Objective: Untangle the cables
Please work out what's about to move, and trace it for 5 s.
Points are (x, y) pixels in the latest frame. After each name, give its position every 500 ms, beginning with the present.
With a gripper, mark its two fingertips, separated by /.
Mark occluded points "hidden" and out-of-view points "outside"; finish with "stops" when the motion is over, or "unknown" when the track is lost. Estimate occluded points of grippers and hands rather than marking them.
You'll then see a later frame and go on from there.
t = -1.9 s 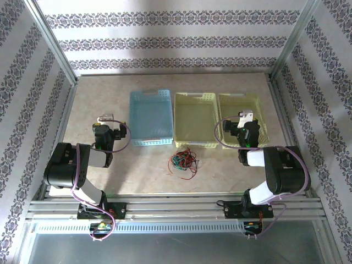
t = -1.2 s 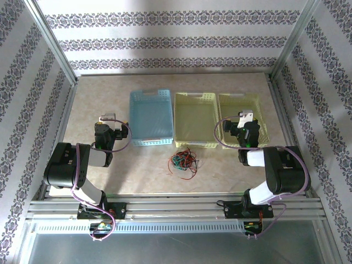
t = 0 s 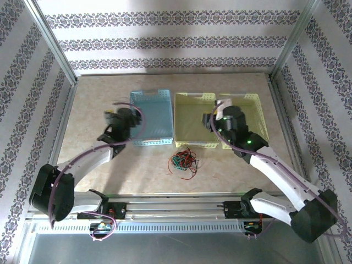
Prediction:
red cable: (185, 160) (185, 160) (185, 160) (186, 160) (187, 157) (192, 154) (196, 154) (200, 159) (204, 157) (208, 150) (219, 147)
red cable: (185, 161) (185, 161) (185, 161) (186, 161) (185, 161) (188, 160) (193, 161) (200, 165) (200, 164) (191, 157) (188, 156)
red cable: (184, 166) (184, 166) (185, 167) (186, 169) (185, 168) (188, 167) (193, 167) (198, 170) (197, 170) (190, 164) (185, 164)
black cable: (185, 158) (185, 158) (185, 158) (186, 159) (185, 157) (188, 155) (193, 158) (199, 165) (195, 163) (182, 155) (174, 159)
black cable: (183, 160) (183, 160) (183, 160) (184, 161) (183, 159) (186, 157) (192, 160) (198, 167) (193, 165) (180, 158) (171, 162)
green cable: (180, 162) (180, 162) (181, 163) (182, 166) (182, 165) (186, 164) (193, 165) (199, 170) (198, 169) (183, 165) (174, 168)
robot's left gripper: (113, 111)/(134, 109) (153, 148)/(171, 156) (159, 154)/(175, 163) (172, 153)/(185, 163) (174, 157)/(185, 165) (175, 159)/(180, 163) (171, 154)/(183, 164) (183, 157)/(193, 168) (198, 163)/(198, 163) (174, 161)/(174, 161) (158, 165)/(158, 165)
robot's right gripper: (206, 113)/(215, 112) (187, 155)/(193, 154) (185, 155)/(186, 155) (187, 156)/(187, 156) (197, 144)/(197, 144) (210, 122)/(210, 122) (203, 133)/(203, 133) (197, 140)/(197, 140) (206, 134)/(206, 134) (255, 128)/(255, 128) (286, 120)/(286, 120)

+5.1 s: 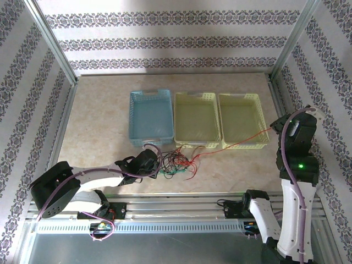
red cable: (221, 147) (233, 136) (235, 114) (238, 91) (234, 91) (264, 78) (260, 80) (232, 91) (214, 101) (213, 110) (211, 118)
robot's right gripper: (290, 117)/(290, 117) (318, 89)/(318, 89) (296, 35)/(296, 35) outside outside outside outside (259, 8)/(259, 8) (199, 87)/(199, 87) (193, 114)/(193, 114) (198, 103)/(208, 107)

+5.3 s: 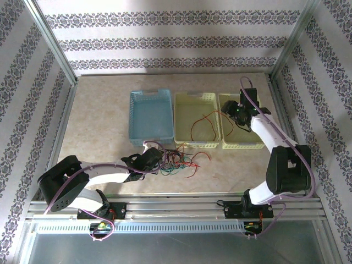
red cable: (210, 124) (210, 124) (209, 123) (206, 122) (201, 122) (196, 122) stops
red cable: (193, 157) (193, 157) (193, 157) (193, 157) (193, 157) (193, 157) (195, 151) (198, 141) (206, 122) (205, 114) (203, 117)
robot's right gripper: (225, 109)/(233, 116) (229, 124)/(236, 131) (234, 127)/(234, 127) (212, 110)/(212, 110) (202, 116)/(211, 118) (187, 159)/(196, 155) (190, 169)/(197, 164) (200, 153)/(200, 153) (218, 117)/(218, 117) (224, 105)/(224, 105) (209, 115)/(209, 115)

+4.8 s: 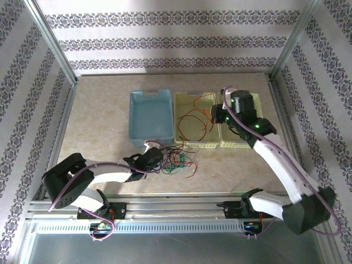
red cable: (205, 109) (201, 128) stops
red cable: (184, 164) (184, 164) (184, 164) (184, 164) (187, 160) (202, 137) (216, 114) (226, 98) (217, 110) (208, 122) (204, 125)
robot's right gripper: (213, 108)/(213, 108) (200, 118)/(207, 118) (187, 154)/(194, 151) (184, 169)/(191, 165) (184, 165)/(186, 163) (197, 141)/(197, 141) (223, 104)/(223, 104) (225, 80)/(225, 80) (207, 96)/(207, 96) (196, 120)/(196, 120) (194, 116)/(204, 115)

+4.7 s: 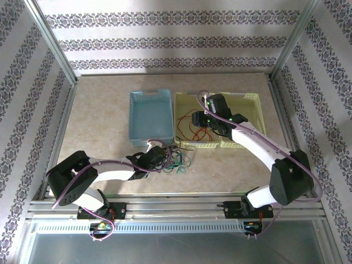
black cable: (175, 151) (175, 151) (175, 150) (175, 149) (199, 131) (230, 108) (257, 89) (244, 112) (234, 129) (234, 133) (235, 134)
robot's right gripper: (195, 118)/(203, 117) (178, 140)/(186, 137) (177, 148)/(183, 146) (178, 146)/(178, 146) (189, 127)/(189, 127) (234, 103)/(234, 103) (278, 83)/(278, 83) (268, 81)/(268, 81) (248, 115)/(248, 115) (240, 122)/(251, 127) (232, 150)/(243, 155)

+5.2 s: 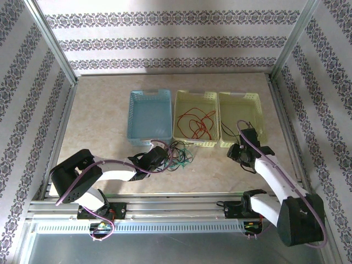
black cable: (235, 134) (235, 133) (240, 115) (241, 119) stops
black cable: (175, 155) (175, 155) (175, 155) (175, 156) (174, 157) (174, 158) (174, 158) (173, 156) (172, 151) (191, 134) (202, 125)
green cable: (180, 158) (180, 158) (180, 158) (178, 160) (177, 162) (177, 163) (177, 163) (177, 163) (177, 162) (189, 156) (202, 149)
robot's left gripper: (159, 157)/(162, 158) (159, 157)/(162, 158) (159, 157)/(162, 158) (157, 160)/(160, 161) (161, 161)/(163, 162) (158, 159)/(160, 159) (159, 160)/(159, 160) (160, 160)/(160, 160) (157, 159)/(157, 159) (153, 162)/(153, 162) (154, 161)/(154, 161)
robot's right gripper: (232, 153)/(240, 157) (237, 152)/(237, 152) (245, 124)/(245, 124) (221, 123)/(229, 127) (170, 156)/(177, 152) (168, 151)/(175, 148) (165, 151)/(172, 150) (165, 150)/(167, 150) (167, 141)/(167, 141) (209, 103)/(209, 103) (229, 94)/(229, 94)

